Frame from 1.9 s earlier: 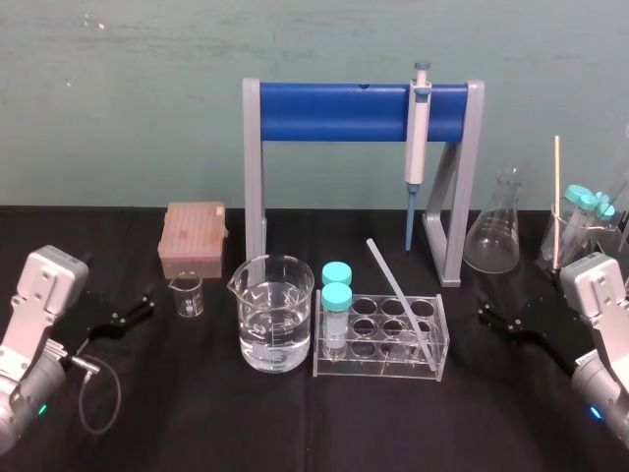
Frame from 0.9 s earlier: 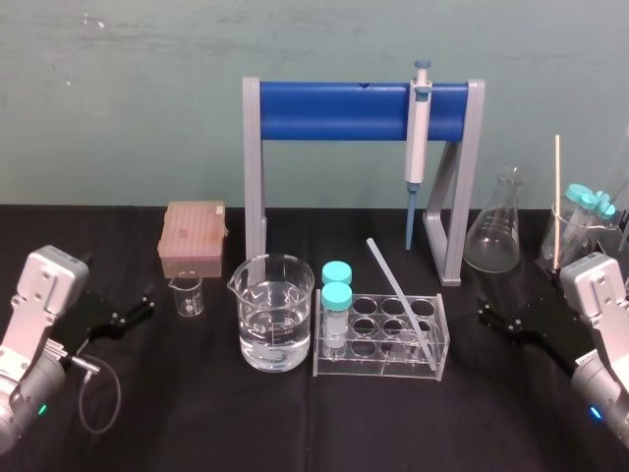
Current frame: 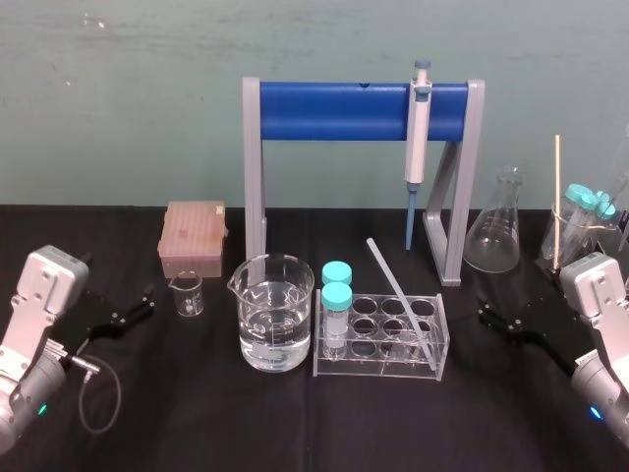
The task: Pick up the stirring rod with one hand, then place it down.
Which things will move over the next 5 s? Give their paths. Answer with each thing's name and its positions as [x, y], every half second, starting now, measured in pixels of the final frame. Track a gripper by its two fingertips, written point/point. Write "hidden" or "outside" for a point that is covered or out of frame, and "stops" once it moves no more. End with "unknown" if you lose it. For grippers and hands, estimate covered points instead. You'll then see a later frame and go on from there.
white translucent stirring rod: [402, 305] [402, 305] [402, 305] [402, 305] [402, 305] [402, 305] [402, 305] [402, 305] [404, 302] [407, 267] [426, 181]
robot's right gripper: [477, 295]/[531, 267] [473, 289]/[527, 260] [430, 282]/[478, 242] [387, 271]/[427, 230] [365, 283]/[401, 246] [362, 281]/[396, 247] [362, 281]/[396, 248] [369, 274]/[389, 254] [380, 267]/[385, 263] [387, 246]/[390, 243] [422, 141]/[426, 139]

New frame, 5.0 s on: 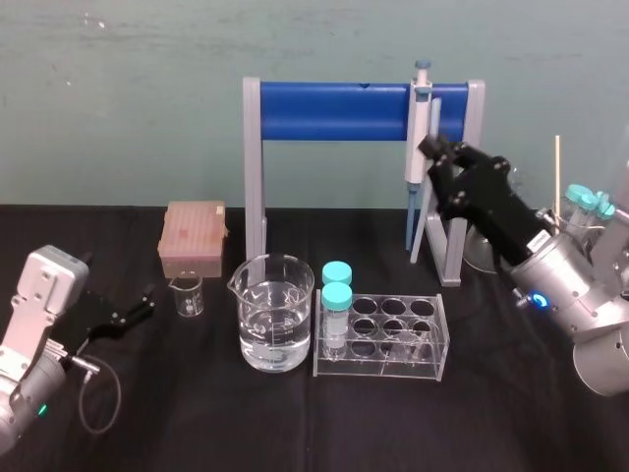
white translucent stirring rod: [426, 181] [448, 197] stops
robot's right gripper: [422, 141]/[426, 139] [449, 157]/[453, 155] stops

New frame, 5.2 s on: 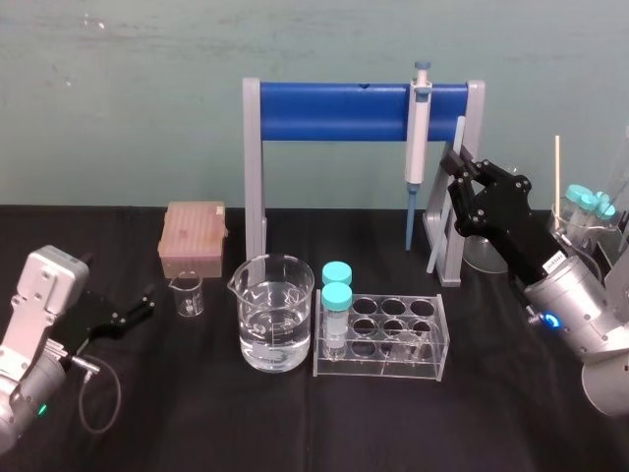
white translucent stirring rod: [446, 195] [438, 231] [428, 264] [420, 273] [416, 285] [414, 292] [412, 294] [407, 299] [402, 306] stops
robot's right gripper: [446, 156]/[450, 153] [434, 192]/[438, 189] [418, 227]/[421, 223] [409, 239]/[412, 235] [402, 251]/[405, 248] [399, 261]/[402, 258] [400, 261]/[402, 257] [392, 264]/[404, 249] [384, 273]/[410, 240] [382, 265]/[415, 224] [445, 203]/[492, 177]

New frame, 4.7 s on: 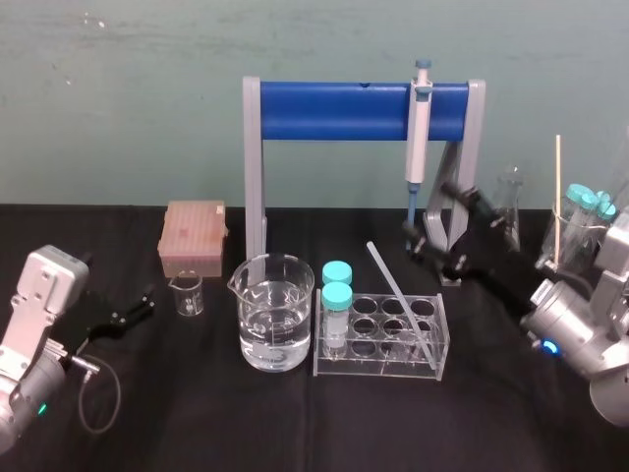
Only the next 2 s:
robot's right gripper: [399, 227]/[438, 189] [451, 227]/[498, 204] [442, 268]/[486, 246] stops

